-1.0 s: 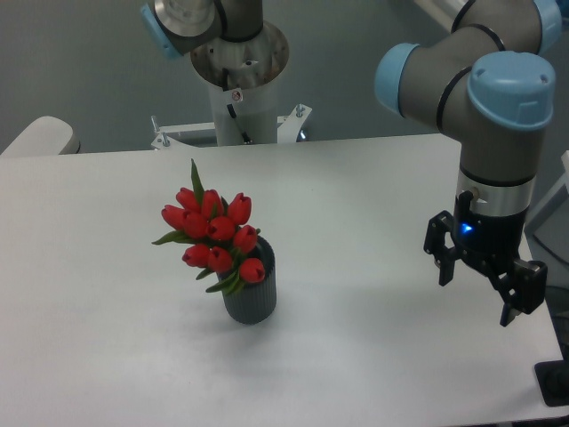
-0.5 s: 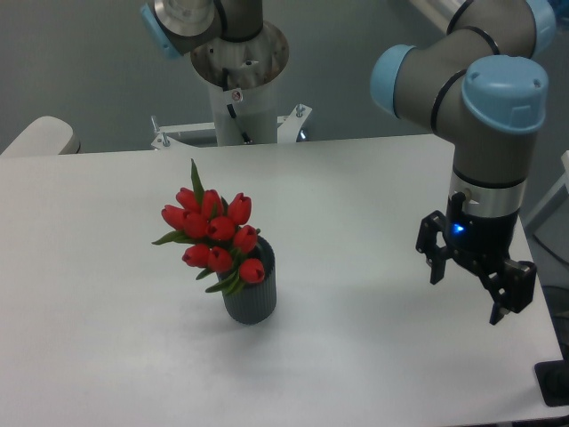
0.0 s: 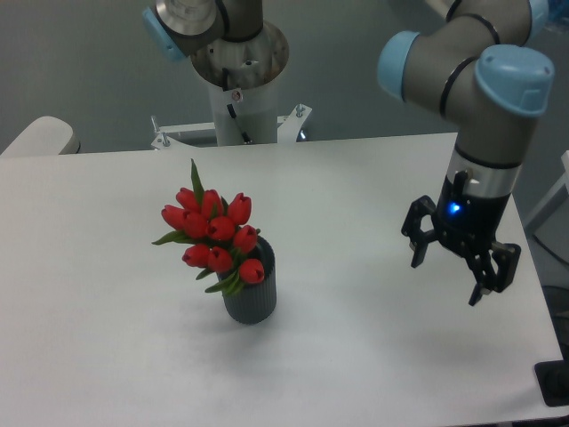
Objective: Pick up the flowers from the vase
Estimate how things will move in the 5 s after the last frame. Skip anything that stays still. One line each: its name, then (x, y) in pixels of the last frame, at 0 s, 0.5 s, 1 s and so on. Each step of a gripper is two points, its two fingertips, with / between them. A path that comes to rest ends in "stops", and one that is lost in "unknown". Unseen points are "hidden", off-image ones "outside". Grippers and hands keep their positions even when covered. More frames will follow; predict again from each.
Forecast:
red tulip bouquet: (219, 238) (219, 238) (219, 238) (219, 238) (219, 238) (219, 238) (216, 237) (212, 231) (218, 232) (225, 228) (236, 206)
gripper: (476, 299)/(422, 265) (429, 285)/(379, 252) (381, 265)/(334, 232) (334, 262)/(291, 226) (284, 256)/(245, 218) (255, 259)/(219, 220) (239, 263)/(206, 224) (228, 262)/(208, 238) (226, 260)/(216, 247) (239, 261)/(226, 249) (235, 236)/(219, 224)

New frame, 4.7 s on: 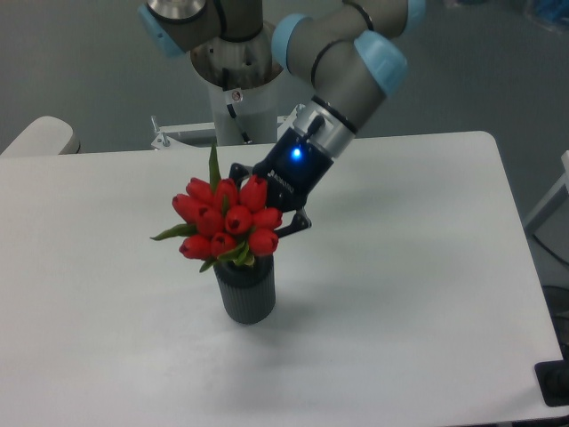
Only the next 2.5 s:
red tulip bouquet: (229, 224) (242, 192) (261, 162) (323, 153) (451, 206) (493, 254)
gripper: (241, 255)/(227, 243) (230, 223)/(213, 211) (263, 204)/(244, 191) (305, 201)/(285, 188) (462, 256)/(439, 246) (487, 299)/(466, 290)

